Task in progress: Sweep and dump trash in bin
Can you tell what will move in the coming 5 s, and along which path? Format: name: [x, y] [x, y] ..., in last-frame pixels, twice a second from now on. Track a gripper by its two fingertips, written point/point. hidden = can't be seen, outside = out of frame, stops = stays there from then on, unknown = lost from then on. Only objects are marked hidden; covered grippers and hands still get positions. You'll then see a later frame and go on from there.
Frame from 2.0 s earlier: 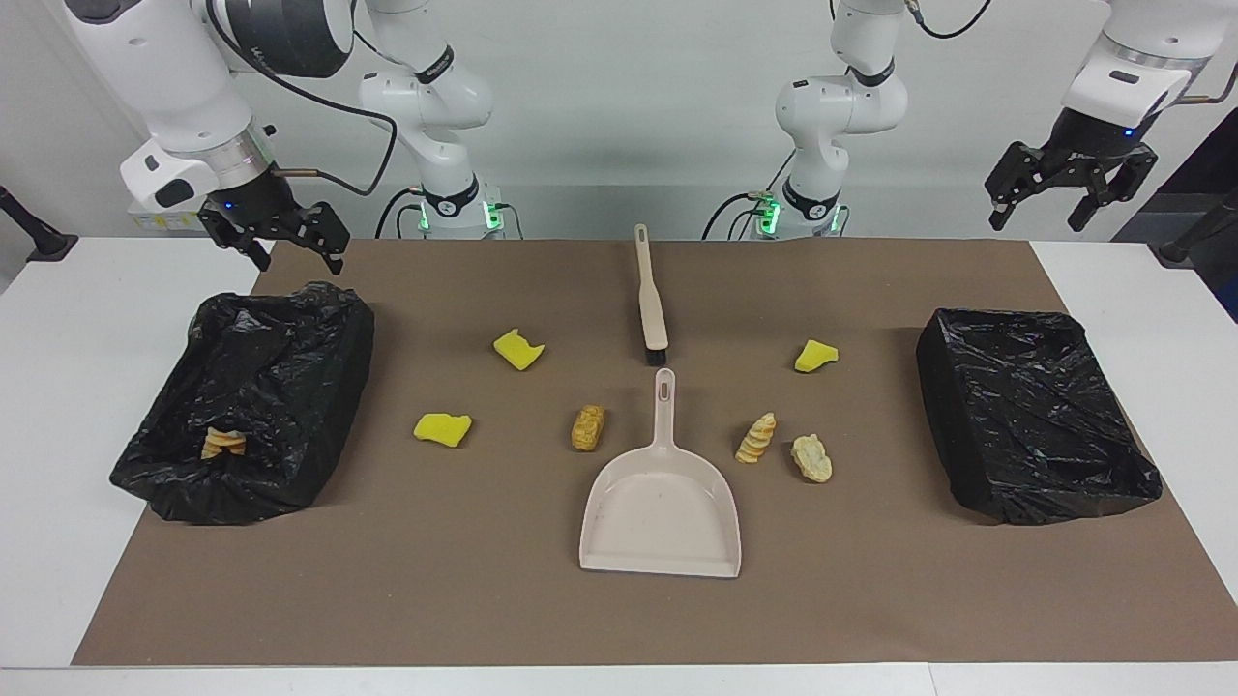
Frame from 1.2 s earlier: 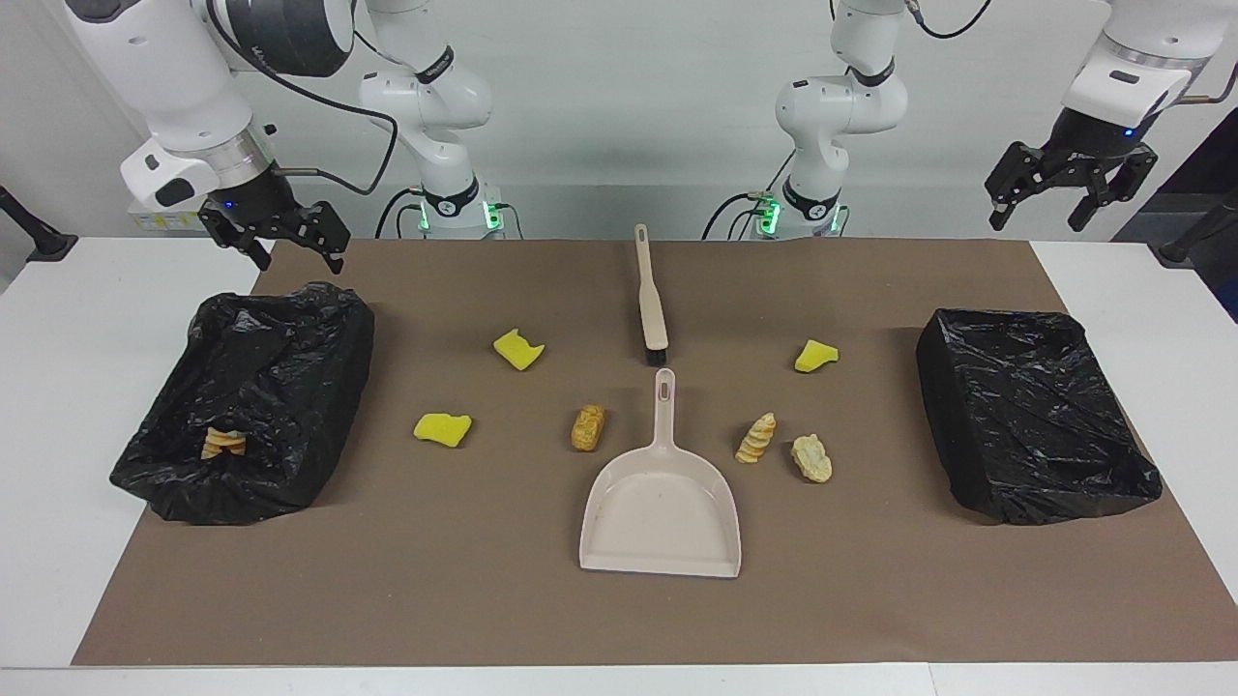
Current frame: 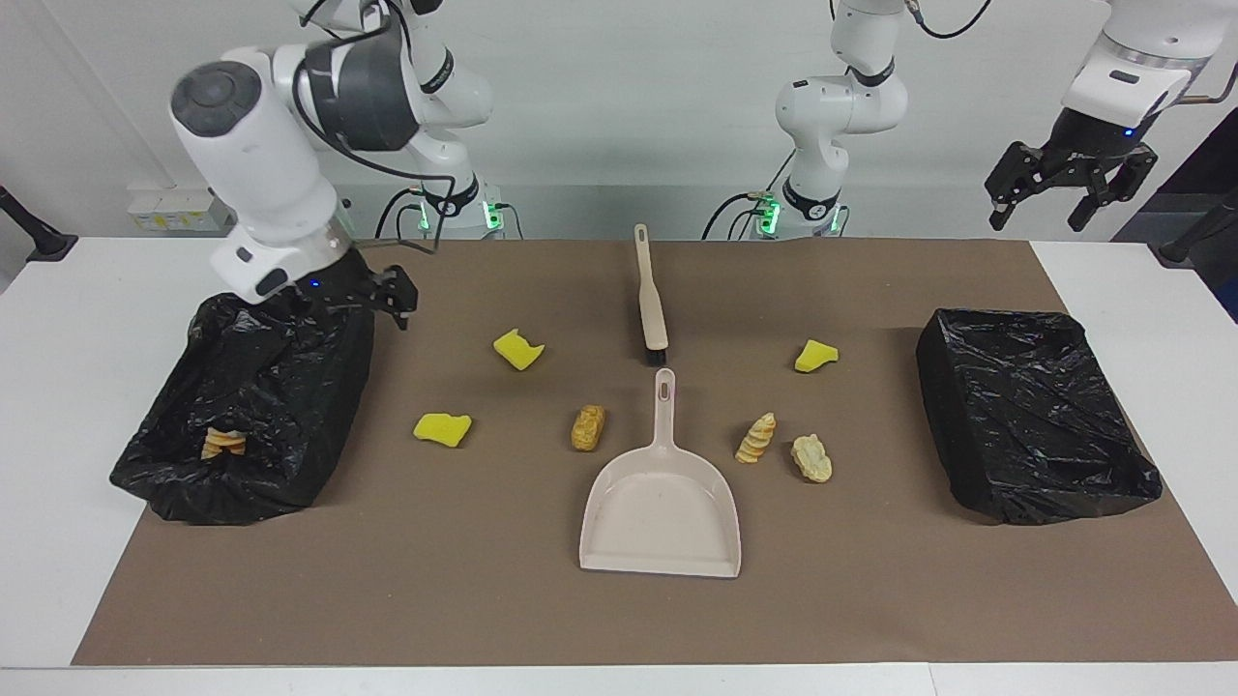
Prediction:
beige dustpan: [662, 497] [662, 497] [662, 497] [662, 497] [662, 497] [662, 497] [650, 503] [634, 507] [621, 498] [608, 472] [603, 458]
robot's left gripper: [1000, 225]/[1073, 225] [1000, 225]/[1073, 225] [1000, 225]/[1073, 225] [1000, 225]/[1073, 225] [959, 226]/[1030, 228] [866, 243]/[930, 243] [796, 255]/[855, 256] [718, 243]/[772, 243] [641, 255]/[689, 254] [629, 269]/[671, 268] [623, 259]/[659, 259]
robot's right gripper: [331, 327]/[399, 324] [419, 360]/[486, 358] [537, 377]/[599, 380] [624, 383]/[680, 391] [634, 393]/[688, 401] [631, 405]/[676, 412] [640, 416]/[660, 418] [602, 421]/[623, 419] [564, 407]/[582, 397] [522, 416]/[535, 400] [514, 414]/[525, 397]

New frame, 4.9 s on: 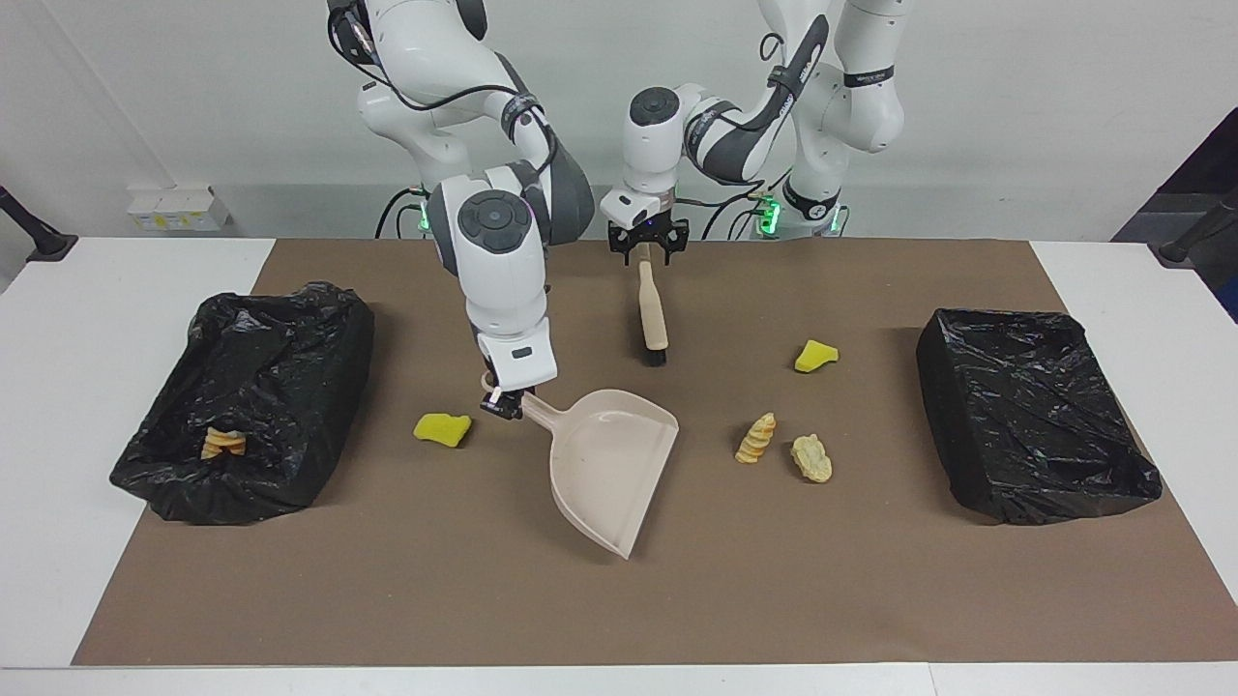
beige dustpan: [604, 460] [601, 452] [601, 445] [614, 439] [647, 428] [672, 421] stops
beige brush with black bristles: [650, 300] [650, 300] [654, 304] [718, 325] [835, 361] [894, 405] [861, 427] [776, 404] [733, 362] [791, 321] [845, 287]
striped croissant: [756, 437] [756, 437] [756, 437] [756, 437] [756, 437] [758, 436] [760, 435] [718, 424] [662, 410] stops
pale bread piece: [812, 458] [812, 458] [812, 458] [812, 458] [812, 458] [812, 458] [805, 456] [748, 442] [689, 430] stops
robot's left gripper: [626, 262]/[662, 262] [624, 255]/[656, 256] [639, 260]/[652, 260] [708, 271]/[722, 271] [847, 315]/[862, 314] [881, 362]/[896, 361] [821, 362]/[836, 363] [721, 327]/[735, 330] [729, 293]/[743, 293] [777, 240]/[790, 235] [793, 253]/[803, 246]
robot's right gripper: [515, 416]/[526, 399] [514, 411]/[524, 394] [518, 413]/[526, 395] [530, 410]/[536, 393] [587, 408]/[589, 391] [597, 413]/[599, 397] stops

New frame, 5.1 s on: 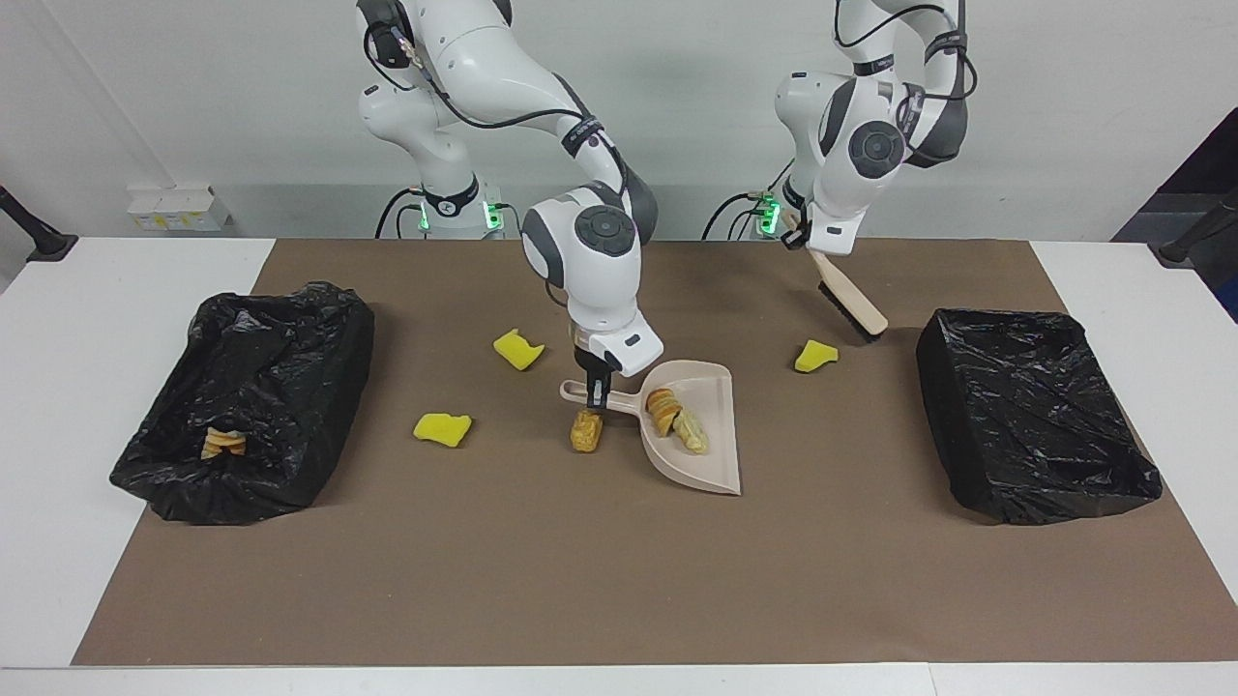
beige dustpan: [677, 421] [675, 421] [675, 421] [675, 421] [673, 421] [663, 437] [648, 451] [639, 452] [590, 452] [497, 445] [416, 418]
beige brush with black bristles: [845, 290] [779, 336] [733, 349] [726, 343] [758, 335] [762, 333] [728, 316] [692, 292] [660, 271] [645, 264] [640, 263]
striped croissant: [662, 410] [662, 410] [662, 410] [661, 410] [660, 410] [649, 424] [633, 437] [625, 438] [576, 435] [486, 428] [407, 403]
pale bread piece: [691, 431] [691, 431] [691, 431] [690, 431] [689, 431] [676, 447] [660, 460] [651, 462] [602, 463] [510, 456] [430, 430]
small yellow sponge piece: [816, 356] [757, 369] [690, 385] [688, 385] [687, 387] [681, 401] [666, 412] [658, 413] [613, 411] [524, 403] [446, 378]
robot's left gripper: [785, 262]/[796, 255] [731, 298]/[742, 293] [697, 296]/[710, 295] [698, 291]/[711, 290] [735, 276]/[749, 275] [735, 276]/[749, 274] [708, 264]/[721, 263] [659, 237]/[672, 236] [633, 218]/[645, 217] [630, 222]/[642, 222] [628, 230]/[656, 230]
robot's right gripper: [597, 414]/[598, 397] [596, 413]/[598, 397] [596, 413]/[598, 397] [596, 413]/[597, 397] [590, 416]/[592, 400] [575, 429]/[580, 412] [557, 440]/[562, 422] [542, 438]/[548, 419] [464, 439]/[472, 419] [402, 426]/[410, 406] [307, 406]/[316, 386]

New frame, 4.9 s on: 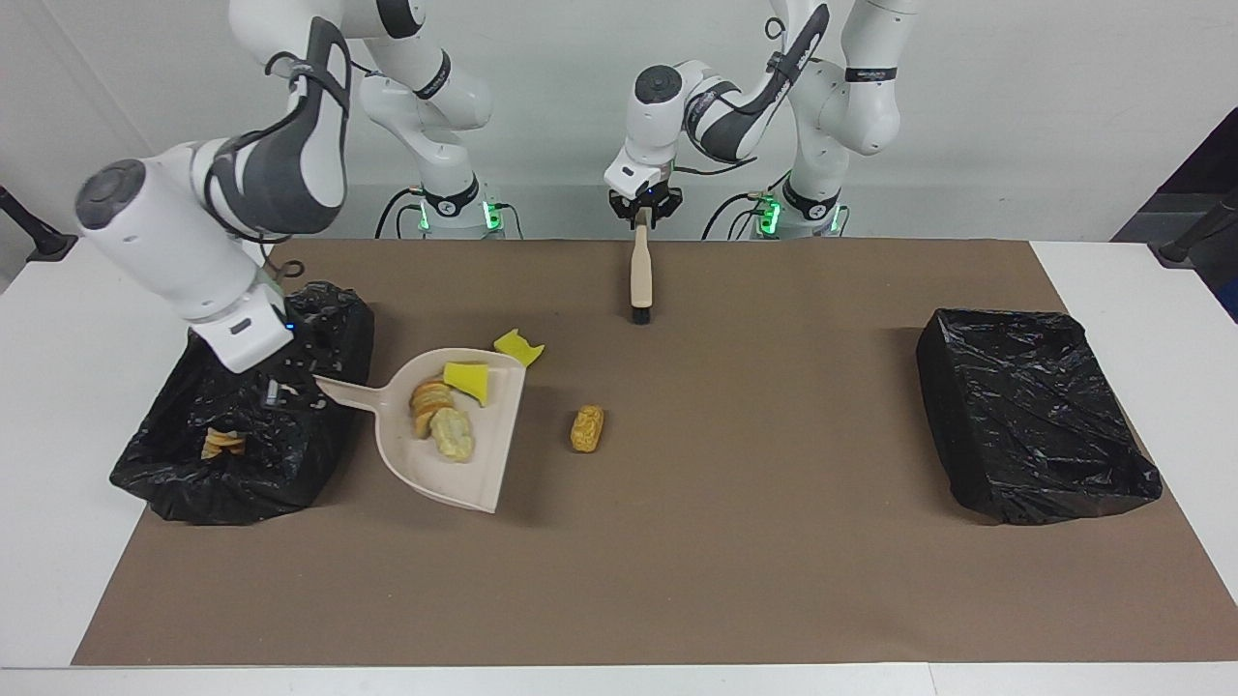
beige dustpan: [437, 421] [346, 406] [237, 380] [185, 346] [149, 325] [142, 318] [192, 331] [292, 357] [396, 383] [472, 427] [554, 464]
striped croissant: [427, 406] [340, 395] [236, 367] [251, 350] [277, 360] [277, 360] hidden hidden [277, 360] stops
pale bread piece: [451, 433] [362, 418] [256, 395] [274, 392] [296, 392] stops
small yellow sponge piece: [466, 381] [381, 368] [282, 351] [283, 336] [290, 327] [290, 327] hidden hidden [290, 327] stops
robot's left gripper: [629, 227]/[650, 226] [649, 257]/[697, 258] [767, 257]/[829, 262] [924, 194]/[998, 193] [1023, 179]/[1101, 179] [1022, 185]/[1099, 187] [1013, 180]/[1088, 182] [1005, 170]/[1076, 167] [1011, 153]/[1082, 150] [1002, 154]/[1074, 151] [992, 150]/[1063, 147]
robot's right gripper: [328, 408]/[337, 388] [242, 393]/[252, 374] [119, 350]/[133, 332] [39, 281]/[53, 263] [17, 270]/[28, 250] [0, 247]/[13, 226] [69, 278]/[81, 259] [177, 315]/[189, 297] [289, 343]/[301, 325] [375, 375]/[390, 359] [486, 395]/[505, 383]

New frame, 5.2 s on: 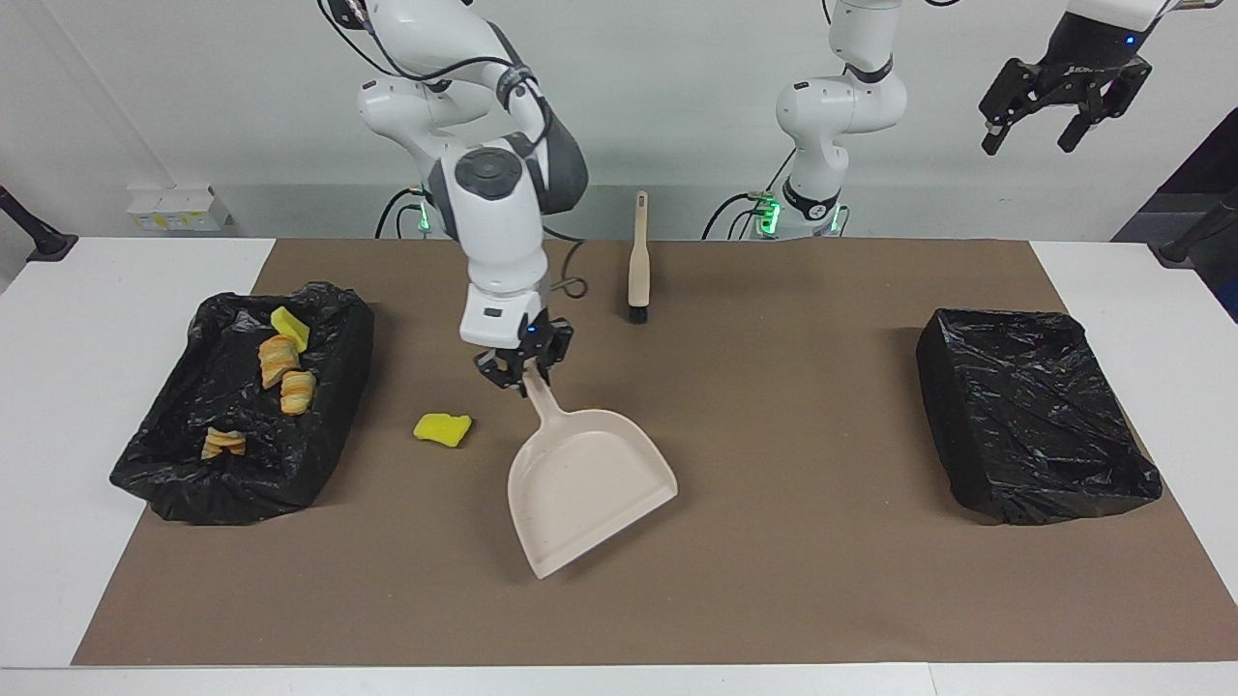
beige dustpan: [584, 474] [645, 466] [654, 460] stops
beige brush with black bristles: [638, 261] [638, 261] hidden hidden [638, 261] [638, 261] [638, 261] [638, 261] [638, 261] [631, 267] [579, 304]
robot's left gripper: [994, 150]/[1064, 146] [998, 150]/[1068, 146] [998, 150]/[1068, 146] [998, 150]/[1068, 146] [998, 150]/[1068, 146] [998, 150]/[1068, 146] [998, 150]/[1068, 146] [998, 150]/[1068, 146] [965, 152]/[1036, 150] [833, 188]/[904, 196] [698, 284]/[761, 287]
robot's right gripper: [524, 394]/[543, 385] [629, 379]/[648, 375] [637, 377]/[662, 378] [624, 334]/[677, 334] [636, 278]/[686, 279] [624, 245]/[669, 248] [624, 232]/[660, 235] [630, 229]/[659, 232] [629, 225]/[656, 228] [636, 230]/[648, 232] [592, 256]/[604, 258]

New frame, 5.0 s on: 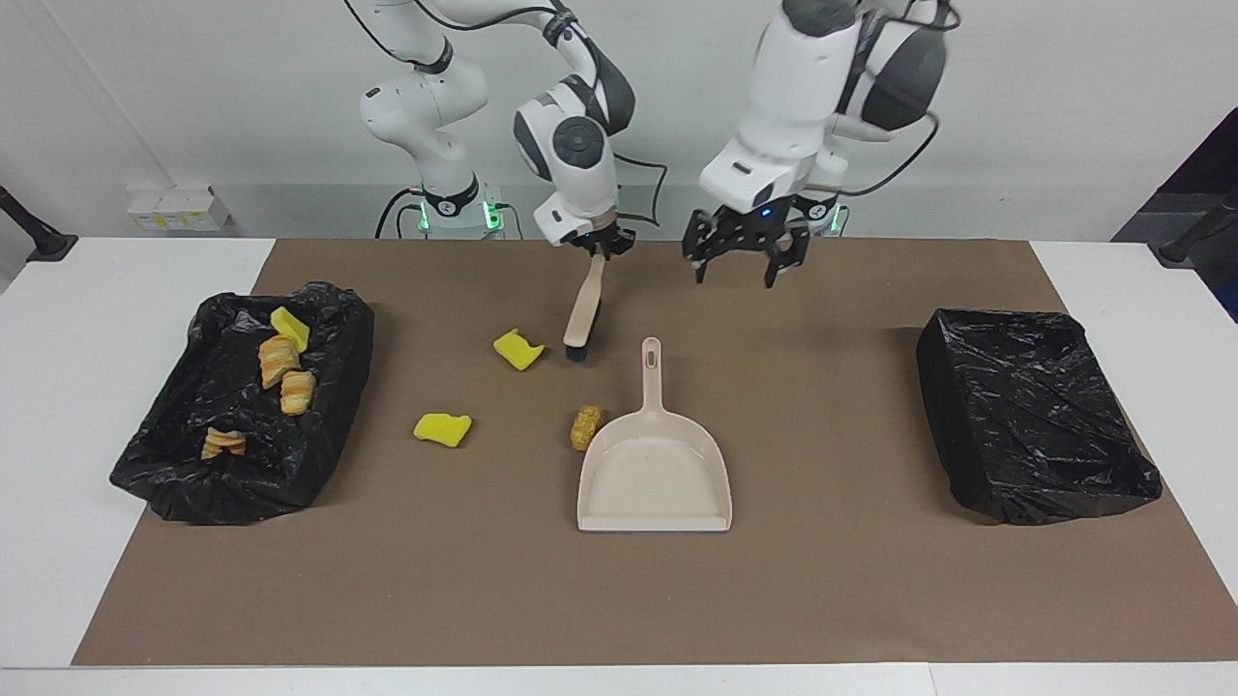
beige dustpan: [654, 460] [654, 460] [654, 460] [654, 460] [650, 461] [650, 444] [657, 407] [676, 395] [686, 389] [678, 379] [677, 379]
beige brush with black bristles: [586, 302] [504, 334] [446, 373] [428, 389] [423, 391] [420, 392] [420, 392] [414, 402] [398, 418] [421, 415] [497, 398]
yellow sponge piece: [443, 427] [443, 427] [443, 427] [443, 427] [443, 427] [443, 427] [443, 427] [443, 427] [443, 427] [462, 424] [536, 412]
robot's left gripper: [708, 277]/[772, 281] [635, 353]/[691, 352] [635, 376]/[689, 376] [633, 385]/[680, 386] [647, 389]/[665, 390] [658, 377]/[675, 382] [704, 335]/[717, 345] [753, 353]/[762, 367] [749, 351]/[756, 365] [742, 346]/[748, 360] [741, 339]/[749, 357]
robot's right gripper: [598, 254]/[610, 257] [515, 276]/[528, 278] [438, 320]/[453, 321] [423, 331]/[439, 332] [418, 332]/[434, 333] [413, 333]/[429, 334] [413, 334]/[429, 334] [410, 339]/[425, 340] [391, 363]/[406, 363] [405, 363]/[420, 363] [489, 347]/[502, 346]

